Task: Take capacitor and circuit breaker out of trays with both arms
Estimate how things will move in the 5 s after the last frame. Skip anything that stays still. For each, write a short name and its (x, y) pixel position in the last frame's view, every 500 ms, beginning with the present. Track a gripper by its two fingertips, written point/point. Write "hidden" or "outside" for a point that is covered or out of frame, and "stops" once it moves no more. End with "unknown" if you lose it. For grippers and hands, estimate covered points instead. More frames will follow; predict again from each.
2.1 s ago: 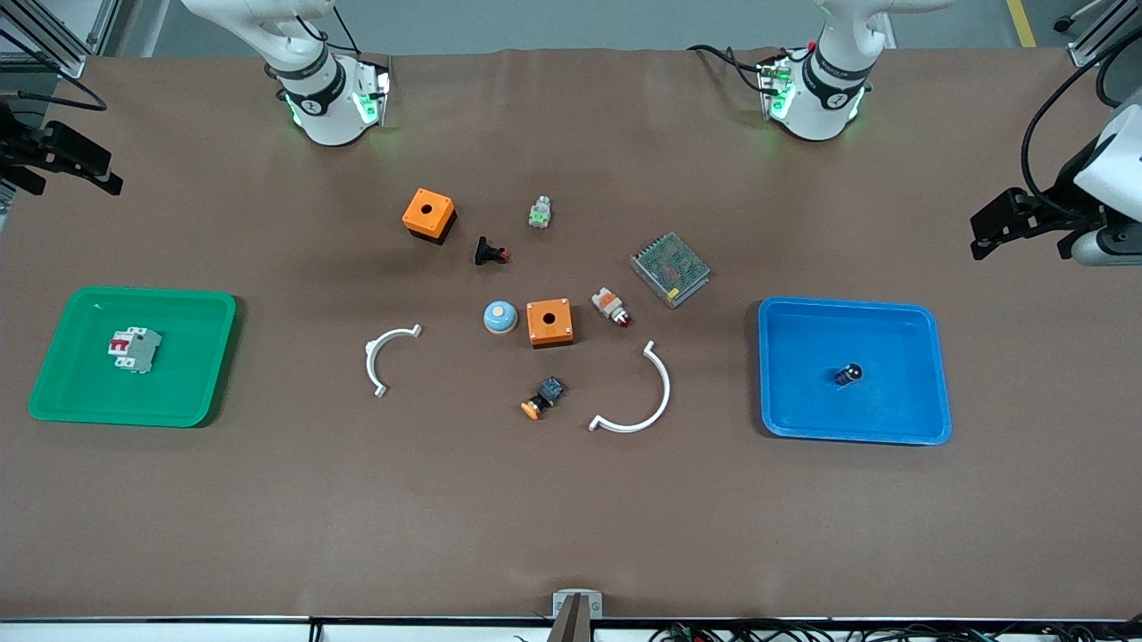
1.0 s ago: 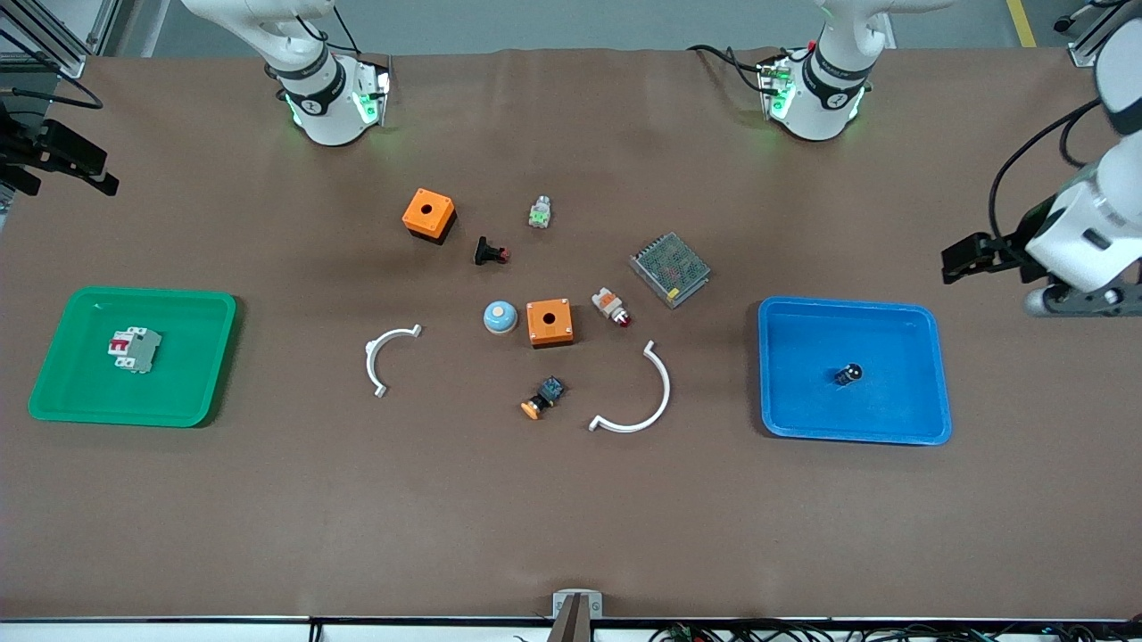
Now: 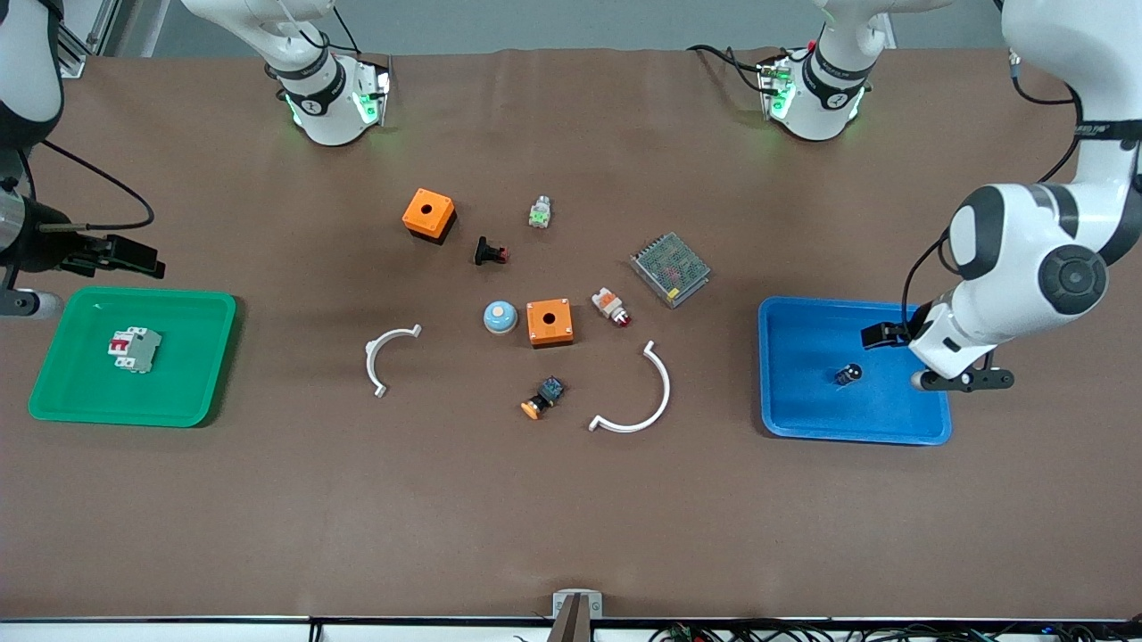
white circuit breaker: (134, 350) (134, 350) (134, 350) (134, 350) (134, 350) (134, 350) (134, 350) (133, 350) (129, 353) (138, 355) (228, 356)
small black capacitor: (848, 374) (848, 374) (848, 374) (848, 374) (848, 374) (840, 367) (773, 352) (666, 357) (614, 372) (610, 378) hidden
robot's left gripper: (868, 345)/(921, 343) (842, 366)/(891, 366) (829, 373)/(876, 373) (830, 374)/(866, 374) (839, 374)/(856, 374) (843, 366)/(860, 367) (782, 355)/(802, 355) (653, 360)/(672, 357) (623, 373)/(640, 369) stops
robot's right gripper: (96, 269)/(160, 271) (45, 281)/(110, 288) (47, 312)/(104, 318) (71, 341)/(121, 343) (99, 350)/(144, 349) (106, 354)/(151, 352) (112, 354)/(157, 352) (119, 354)/(155, 353) (123, 359)/(143, 358) (129, 362)/(150, 362) (219, 365)/(241, 365)

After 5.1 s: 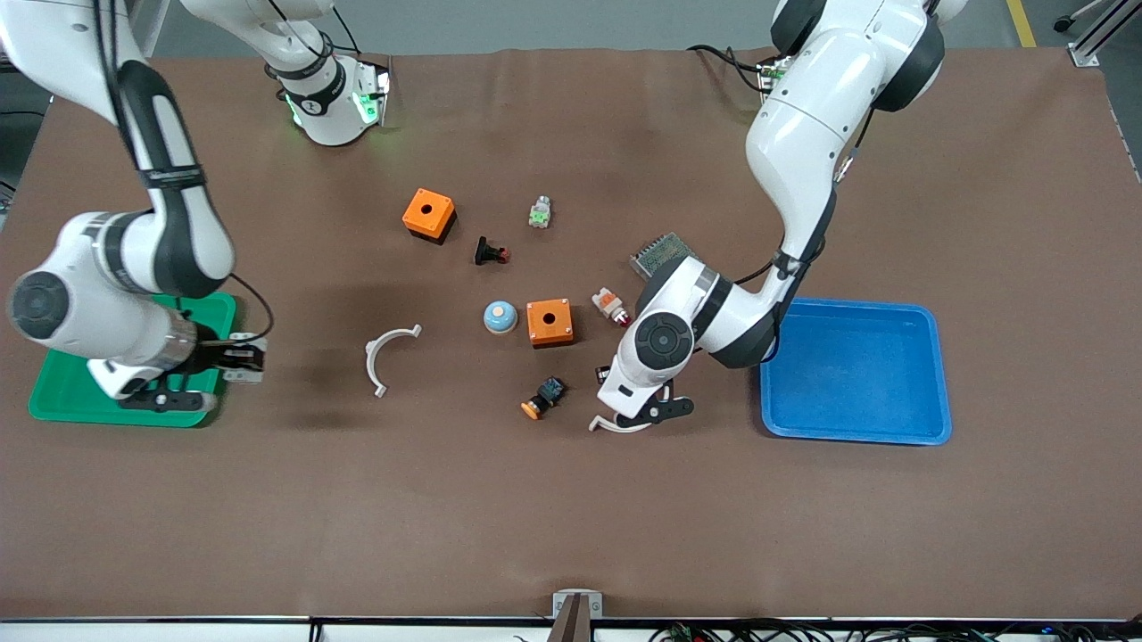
white circuit breaker: (243, 357) (337, 360) (411, 362) (426, 365) stops
robot's left gripper: (620, 376)/(637, 372) (614, 395)/(659, 384) (697, 380)/(755, 369) (821, 325)/(885, 318) (916, 273)/(984, 267) (957, 249)/(1030, 245) (973, 237)/(1050, 235) (982, 243)/(1057, 239) stops
robot's right gripper: (236, 365)/(257, 365) (337, 364)/(358, 367) (407, 367)/(428, 369) (420, 368)/(440, 370) (422, 369)/(442, 371) (403, 368)/(449, 375) (352, 368)/(404, 374) (238, 368)/(295, 364) (151, 330)/(212, 329) (93, 313)/(157, 313) (66, 316)/(134, 316)

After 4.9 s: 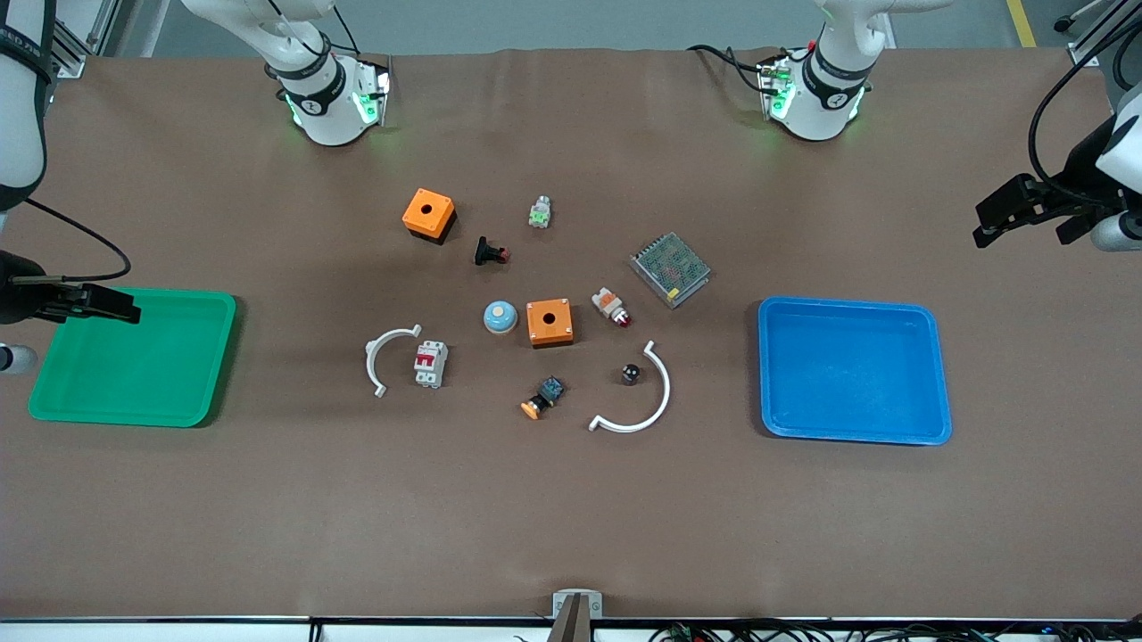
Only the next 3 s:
robot's right gripper: (69, 316)/(136, 316) (74, 306)/(141, 306) (57, 277)/(126, 276) (37, 233)/(108, 232) (29, 223)/(101, 222) stops

